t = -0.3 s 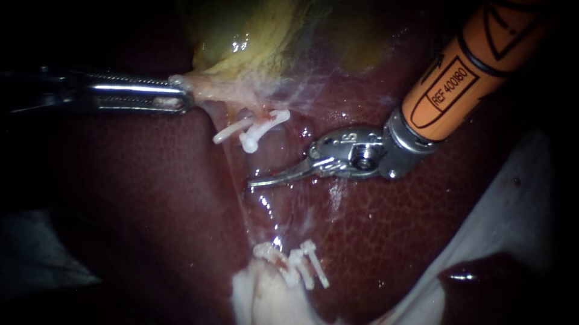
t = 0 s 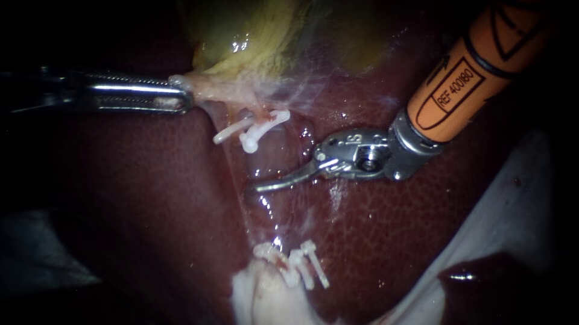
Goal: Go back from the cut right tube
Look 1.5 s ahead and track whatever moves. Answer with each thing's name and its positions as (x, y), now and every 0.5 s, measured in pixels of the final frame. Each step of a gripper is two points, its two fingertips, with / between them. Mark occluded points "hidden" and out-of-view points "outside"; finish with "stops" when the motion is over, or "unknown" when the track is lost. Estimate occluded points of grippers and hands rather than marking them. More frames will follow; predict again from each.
right scissors gripper: (258, 187)/(256, 190) (273, 171)/(281, 201) (319, 164)/(325, 211) (356, 158)/(358, 209)

